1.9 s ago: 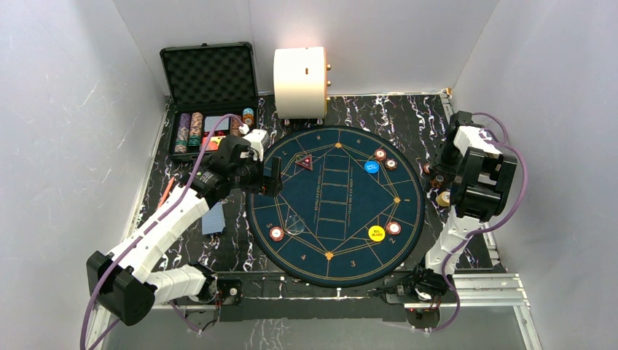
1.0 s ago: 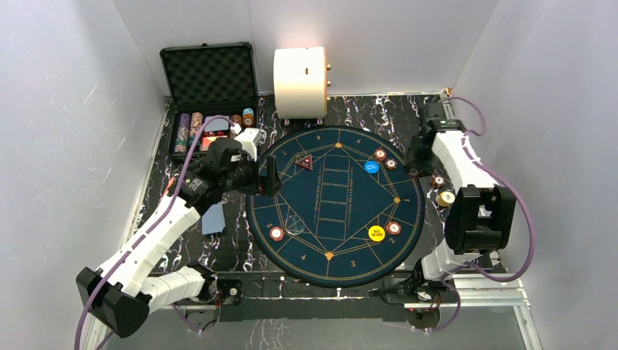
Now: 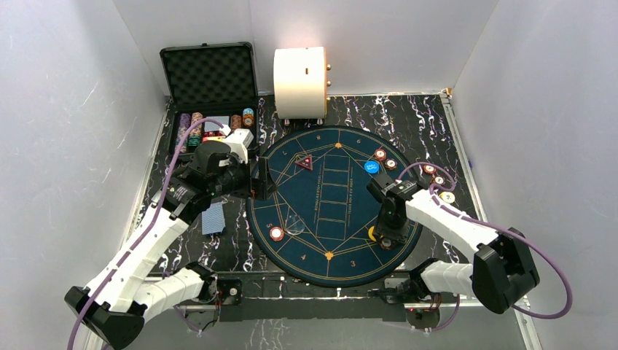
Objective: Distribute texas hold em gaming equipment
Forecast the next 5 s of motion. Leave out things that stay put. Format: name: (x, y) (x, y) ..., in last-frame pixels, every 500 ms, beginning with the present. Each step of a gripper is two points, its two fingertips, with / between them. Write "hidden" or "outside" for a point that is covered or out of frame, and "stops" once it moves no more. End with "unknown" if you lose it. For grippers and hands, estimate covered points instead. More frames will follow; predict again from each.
left gripper: (267, 197)/(264, 162) (267, 198)/(264, 163) (267, 198)/(264, 163) (267, 197)/(264, 162) (268, 193)/(266, 158) (269, 190)/(268, 156) (269, 190)/(269, 156) (269, 190)/(269, 156) (262, 188)/(259, 153) (251, 185)/(246, 149) (239, 184)/(228, 144)
right gripper: (379, 240)/(392, 244) (381, 243)/(396, 247) (381, 241)/(398, 247) (381, 232)/(400, 239) (398, 192)/(418, 201) (426, 159)/(442, 170) (434, 160)/(446, 172) (433, 173)/(442, 180) (396, 186)/(406, 190) (346, 200)/(358, 199) (299, 228)/(311, 223)

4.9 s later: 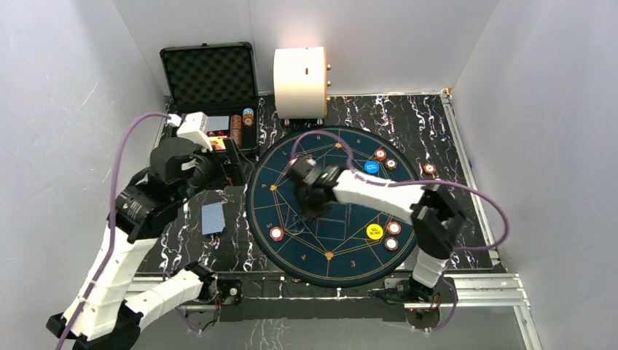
left gripper: (241, 183)/(231, 143) (233, 186)/(221, 145) (233, 187)/(220, 145) (239, 182)/(231, 143) (274, 194)/(274, 160) (281, 203)/(288, 170) stops
right gripper: (304, 219)/(317, 216) (284, 253)/(295, 247) (280, 255)/(298, 246) (317, 191)/(336, 188) (428, 169)/(445, 181) (439, 186)/(459, 199) (438, 188)/(457, 202) (439, 190)/(455, 202) (441, 192)/(453, 201) stops

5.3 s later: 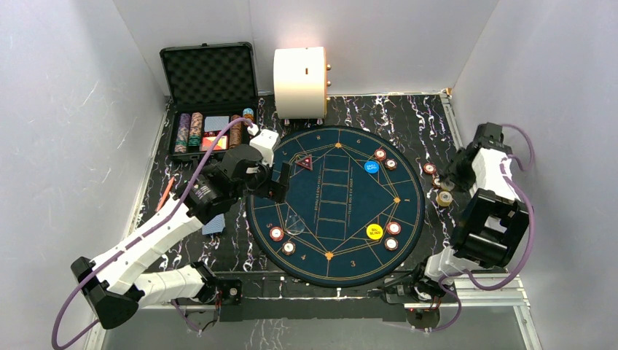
yellow and white poker chip: (447, 185) (418, 178) (401, 175) (401, 175) (401, 175) (401, 175) (401, 175) (401, 175) (401, 175) hidden (401, 175)
yellow and white poker chip: (444, 198) hidden hidden hidden (444, 198) (444, 198) (444, 198) (444, 198) (445, 192) (389, 218) (374, 249)
left gripper: (281, 201)/(287, 167) (280, 200)/(285, 165) (280, 199)/(284, 164) (279, 199)/(283, 164) (278, 199)/(282, 164) (276, 200)/(282, 166) (276, 200)/(282, 166) (276, 200)/(282, 166) (275, 201)/(280, 166) (272, 201)/(272, 165) (269, 201)/(269, 164)
right gripper: (441, 181)/(453, 189) (413, 173)/(424, 180) (396, 169)/(409, 177) (418, 162)/(432, 172) (436, 164)/(451, 175) (436, 186)/(454, 197) (438, 192)/(452, 202) (438, 193)/(451, 202) (439, 188)/(452, 195) (382, 215)/(396, 219) (367, 246)/(382, 248)

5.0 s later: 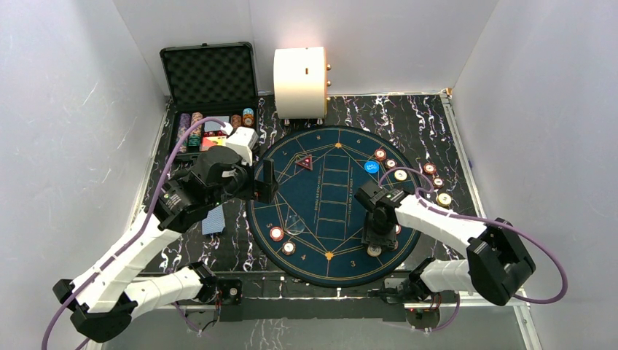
yellow and white poker chip: (443, 199) (443, 199) hidden (443, 199) (443, 199) (443, 199) (443, 199) (410, 207) (357, 219) (318, 237) (305, 257)
left gripper: (268, 201)/(268, 164) (268, 201)/(268, 164) (269, 198)/(271, 162) (274, 197)/(277, 162) (275, 200)/(279, 165) (275, 201)/(279, 166) (274, 200)/(278, 166) (270, 199)/(271, 164) (263, 197)/(259, 161) (256, 197)/(247, 159) (249, 199)/(240, 161)
right gripper: (367, 247)/(381, 249) (365, 247)/(384, 250) (361, 218)/(383, 224) (418, 192)/(439, 202) (435, 191)/(453, 201) (437, 194)/(451, 203) (438, 195)/(450, 203) (404, 205)/(417, 209) (351, 220)/(364, 218) (311, 240)/(324, 233) (298, 260)/(312, 252)

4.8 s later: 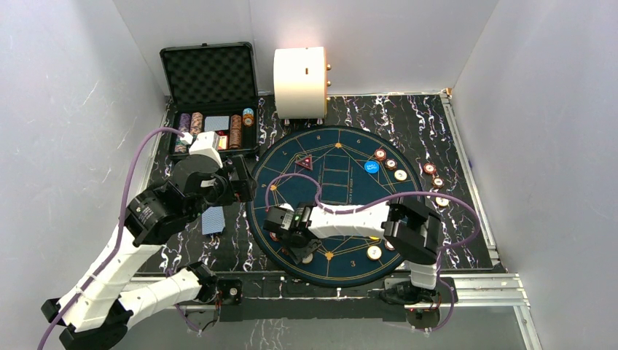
left gripper: (250, 199)/(240, 161) (247, 200)/(238, 161) (253, 199)/(246, 162) (232, 200)/(238, 176) (209, 200)/(229, 190) (200, 202)/(225, 197) (198, 205)/(226, 200) (198, 207)/(227, 202) stops
right gripper: (299, 260)/(313, 252) (295, 261)/(310, 252) (289, 255)/(308, 245) (301, 244)/(310, 227) (315, 234)/(313, 207) (322, 232)/(315, 202) stops

